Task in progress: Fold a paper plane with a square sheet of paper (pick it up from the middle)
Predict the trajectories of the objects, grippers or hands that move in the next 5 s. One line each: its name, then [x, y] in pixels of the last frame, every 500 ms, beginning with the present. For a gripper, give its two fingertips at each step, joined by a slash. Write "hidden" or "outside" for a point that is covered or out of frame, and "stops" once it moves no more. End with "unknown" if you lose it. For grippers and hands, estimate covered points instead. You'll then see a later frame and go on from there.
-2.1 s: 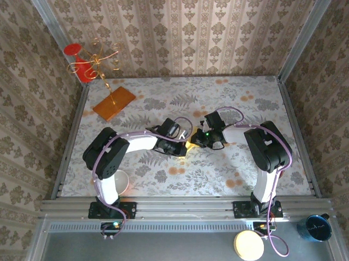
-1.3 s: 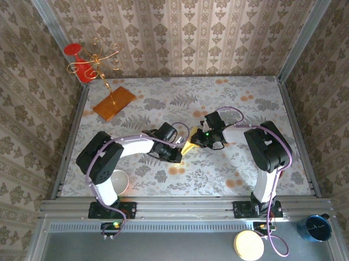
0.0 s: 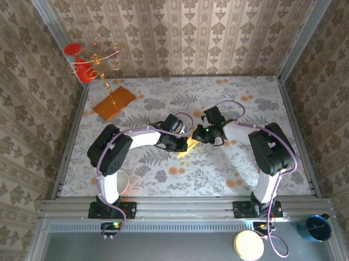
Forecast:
robot's right gripper: [194, 137]/[196, 138] [199, 136]/[200, 136] [203, 133]/[204, 134] [214, 121]/[216, 122] [191, 141]/[192, 141] [196, 139]/[197, 139] [213, 128]/[214, 128] [195, 140]/[195, 140] stops

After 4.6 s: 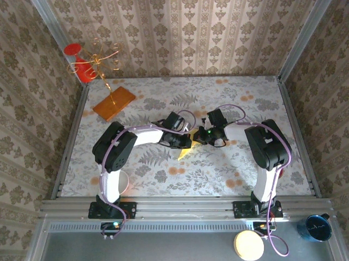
yellow folded paper: [195, 139] [195, 139] [195, 139] [195, 139] [195, 139] [195, 140] [192, 141] [184, 143] [176, 144] [174, 144] [176, 141]
robot's left gripper: [191, 147]/[191, 147] [184, 156]/[184, 156] [167, 138]/[170, 138] [144, 142]/[156, 138] [142, 142]/[157, 138] [142, 143]/[157, 139] [138, 142]/[153, 137] [136, 141]/[150, 135] [150, 148]/[161, 144] [164, 145]/[170, 143] [168, 142]/[168, 141]
robot's right gripper: [194, 140]/[195, 140] [194, 140]/[194, 141] [192, 136]/[200, 139] [190, 138]/[199, 141] [191, 138]/[198, 141] [196, 141]/[200, 142] [197, 139]/[198, 139] [176, 134]/[176, 134] [182, 141]/[182, 141] [182, 142]/[183, 142] [187, 141]/[187, 141]

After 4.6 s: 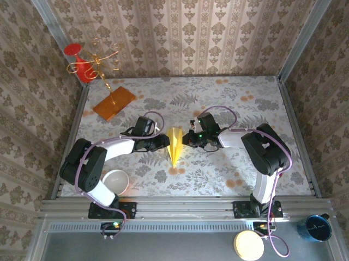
yellow folded paper: [174, 144] [176, 140] [176, 141] [176, 142] [176, 143] [176, 143] [177, 144] [189, 139] [199, 130] [201, 125] [200, 128]
robot's left gripper: [165, 145]/[170, 143] [166, 141]/[166, 141] [165, 143]/[165, 142] [167, 143]/[167, 142] [168, 143]/[168, 143] [168, 142]/[168, 142] [168, 143]/[168, 142] [155, 142]/[161, 138] [150, 145]/[157, 141] [148, 146]/[157, 142] [145, 147]/[158, 141]
robot's right gripper: [182, 142]/[183, 142] [188, 141]/[189, 141] [189, 140]/[191, 141] [183, 144]/[189, 146] [177, 147]/[183, 148] [173, 148]/[180, 149] [175, 150]/[182, 151] [186, 147]/[188, 147] [202, 132]/[203, 132] [201, 133]/[205, 132] [201, 137]/[205, 137]

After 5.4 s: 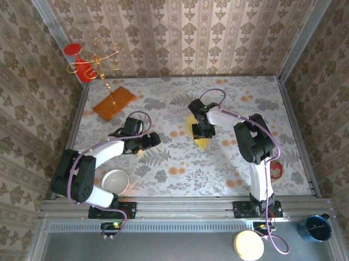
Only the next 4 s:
yellow folded paper: [198, 130] [199, 121] [200, 117] stops
robot's left gripper: [143, 147]/[158, 141] [142, 147]/[157, 141] [140, 146]/[156, 139] [122, 132]/[139, 125] [88, 136]/[107, 127] [96, 131]/[115, 126] [103, 126]/[122, 125] [107, 124]/[125, 123] [106, 124]/[125, 124]
robot's right gripper: [199, 137]/[206, 137] [200, 128]/[206, 128] [200, 124]/[207, 123] [206, 112]/[219, 112] [244, 118]/[265, 124] [249, 124]/[269, 130] [240, 120]/[259, 123] stops

